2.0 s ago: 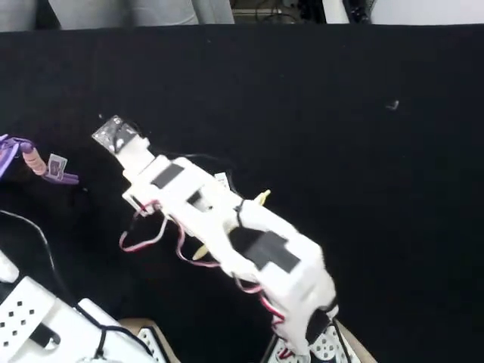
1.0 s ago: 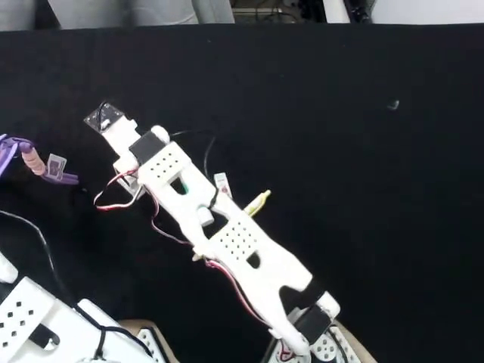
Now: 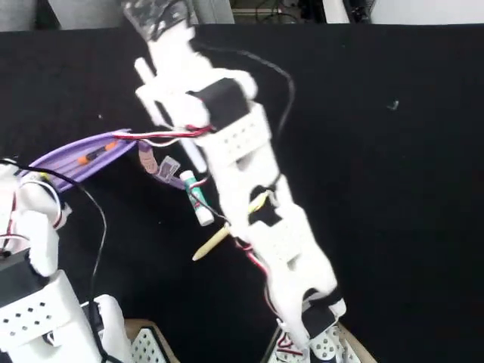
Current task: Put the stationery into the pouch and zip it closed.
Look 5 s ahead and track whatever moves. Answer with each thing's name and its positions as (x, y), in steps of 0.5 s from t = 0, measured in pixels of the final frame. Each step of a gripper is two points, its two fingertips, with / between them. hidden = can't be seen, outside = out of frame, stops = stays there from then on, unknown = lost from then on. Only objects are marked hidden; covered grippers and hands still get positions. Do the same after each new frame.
purple mesh zipper pouch: (80, 159) (123, 163) (139, 167) (145, 168) (145, 168) (145, 168) (145, 169) (145, 169) (145, 168) (106, 158) (67, 159)
cream pen: (171, 115) (203, 102) (220, 94) (243, 102) (228, 102) (185, 100) (165, 114) (163, 133) (156, 161) (105, 157) (61, 162)
left gripper: (39, 174)/(45, 176) (77, 171)/(83, 173) (92, 168)/(98, 169) (98, 166)/(104, 168) (98, 167)/(104, 168) (98, 168)/(104, 169) (98, 168)/(104, 169) (98, 168)/(104, 169) (98, 166)/(104, 168) (62, 165)/(68, 167) (29, 176)/(34, 178)
right gripper: (147, 86)/(157, 82) (172, 71)/(192, 62) (192, 67)/(213, 56) (216, 79)/(239, 67) (201, 80)/(223, 69) (160, 81)/(178, 70) (147, 105)/(165, 93) (148, 129)/(167, 118) (137, 163)/(166, 131) (170, 147)/(206, 110) (193, 188)/(221, 152)

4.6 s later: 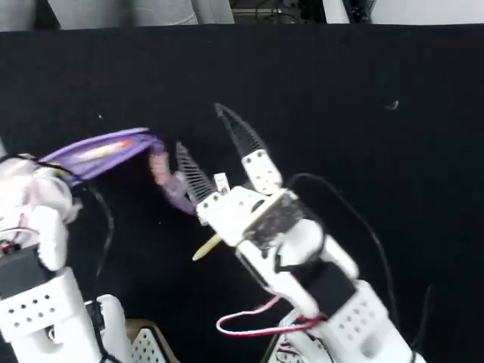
purple mesh zipper pouch: (96, 155) (60, 160) (29, 164) (18, 164) (21, 164) (38, 162) (64, 161) (119, 163) (147, 167) (147, 166) (149, 163)
cream pen: (92, 154) (53, 164) (18, 172) (8, 177) (11, 176) (28, 173) (55, 169) (113, 164) (142, 164) stops
yellow pen: (231, 225) (231, 225) (231, 225) (231, 225) (234, 219) (247, 189) (250, 155) (222, 113) (215, 114) (194, 131) (174, 150)
left gripper: (53, 165)/(59, 167) (24, 178)/(28, 181) (0, 190)/(3, 193) (0, 191)/(0, 194) (1, 190)/(2, 193) (6, 185)/(10, 188) (22, 179)/(28, 182) (74, 170)/(80, 172) (99, 164)/(105, 166) stops
right gripper: (178, 141)/(216, 104) (197, 199)/(222, 165) (211, 248)/(221, 218) (209, 256)/(200, 237) (212, 241)/(206, 234) (213, 200)/(214, 192) (211, 155)/(218, 145) (205, 105)/(220, 93) (224, 105)/(238, 95) (201, 122)/(217, 110) (171, 153)/(191, 134)

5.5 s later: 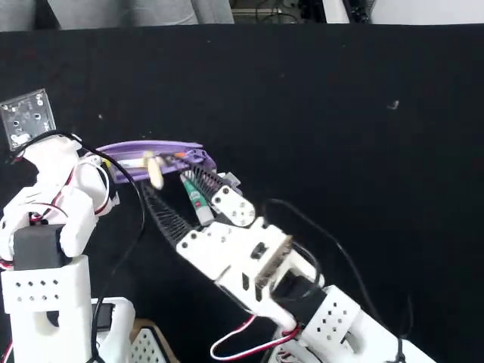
purple mesh zipper pouch: (151, 160) (102, 153) (47, 153) (15, 157) (19, 157) (49, 156) (111, 160) (131, 160) (130, 159) (124, 155) (95, 149)
yellow pen: (154, 169) (98, 159) hidden hidden hidden hidden hidden hidden hidden hidden hidden
small rectangular eraser: (225, 194) hidden hidden (225, 194) (227, 188) (229, 153) (201, 92) (155, 101) (141, 124) (138, 129) hidden
left gripper: (104, 160)/(110, 162) (56, 158)/(62, 161) (14, 167)/(17, 170) (0, 180)/(0, 183) (0, 178)/(0, 181) (10, 167)/(11, 170) (60, 161)/(65, 163) (82, 154)/(88, 157) (82, 152)/(88, 154) (74, 149)/(80, 151) (36, 144)/(42, 147)
right gripper: (141, 184)/(164, 157) (170, 149)/(218, 107) (199, 151)/(242, 125) (209, 184)/(238, 174) (218, 180)/(231, 176) (218, 144)/(235, 140) (187, 88)/(212, 81) (141, 97)/(165, 88) (127, 122)/(151, 110) (123, 129)/(147, 105) (135, 135)/(166, 99)

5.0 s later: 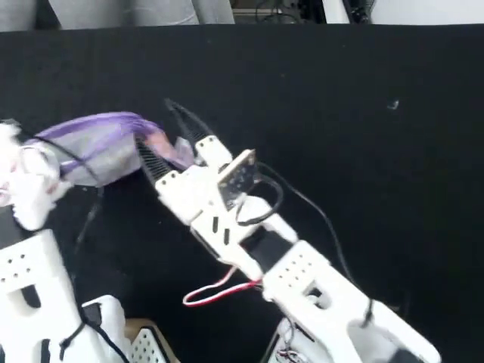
purple mesh zipper pouch: (95, 149) (9, 154) (9, 154) (9, 154) (46, 155) (93, 156) (137, 157) (141, 160) (136, 157) stops
green and white glue stick: hidden (197, 198) (197, 198) (197, 198) (207, 164) (221, 121) (231, 82) (213, 93) (206, 95) (179, 86) (153, 99)
left gripper: (36, 144)/(42, 147) outside outside outside outside outside (83, 145)/(89, 147) (90, 146)/(96, 149) stops
right gripper: (135, 135)/(166, 99) (184, 154)/(216, 131) (178, 179)/(210, 160) (181, 187)/(203, 175) (194, 150)/(214, 143) (209, 104)/(229, 99) (220, 60)/(242, 58) (198, 58)/(229, 56) (190, 60)/(224, 54) (167, 56)/(198, 50) (143, 74)/(172, 68)

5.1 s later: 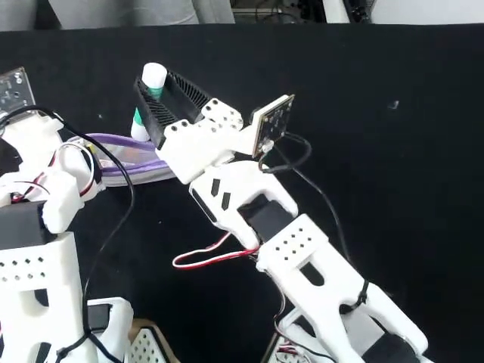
purple mesh zipper pouch: (135, 159) (132, 156) (131, 155) (130, 155) (126, 154) (118, 151) (118, 151) (118, 151) (117, 151) (120, 148) (133, 138)
green and white glue stick: (148, 102) (151, 113) (134, 116) hidden hidden (136, 157) (136, 157) (136, 157) (136, 157) (138, 153) (147, 141)
left gripper: (87, 144)/(93, 147) (87, 143)/(93, 145) (86, 143)/(92, 145) (84, 141)/(90, 144) (78, 142)/(84, 144) (68, 144)/(74, 146) (68, 144)/(74, 146) (68, 144)/(74, 146) (67, 143)/(77, 145) (64, 134)/(92, 132) (68, 112)/(120, 95)
right gripper: (138, 78)/(167, 71) (141, 95)/(177, 82) (122, 101)/(154, 87) (122, 105)/(170, 74) (141, 121)/(182, 90) (179, 148)/(216, 122) (164, 162)/(195, 134) (163, 158)/(193, 135) (159, 156)/(178, 148) (164, 152)/(184, 144) (177, 127)/(194, 116)

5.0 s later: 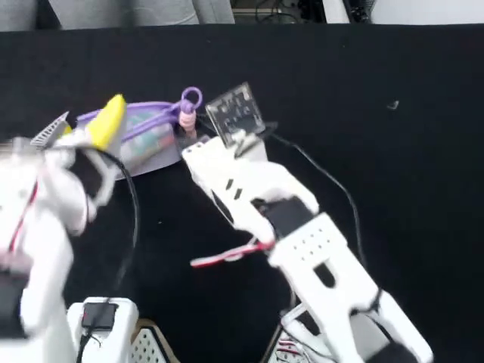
purple mesh zipper pouch: (133, 138) (154, 131) (194, 155) (206, 139) (213, 135) (202, 145) (194, 157) (195, 169) (192, 181) stops
green and white glue stick: (147, 141) (168, 117) (199, 137) hidden hidden hidden hidden hidden hidden hidden hidden
left gripper: (68, 112)/(120, 95) (56, 140)/(111, 127) (84, 146)/(130, 135) (87, 154)/(131, 143) (86, 158)/(131, 147) (100, 164)/(144, 166) (122, 173)/(164, 189) (157, 184)/(194, 211) (175, 191)/(206, 225) (194, 196)/(215, 235) (198, 195)/(212, 229)
right gripper: (177, 127)/(194, 116) (216, 92)/(231, 85) (253, 90)/(266, 83) (235, 88)/(249, 80) (203, 101)/(217, 90) (200, 135)/(213, 124) (201, 171)/(213, 159) (216, 208)/(228, 195) (213, 228)/(225, 215) stops

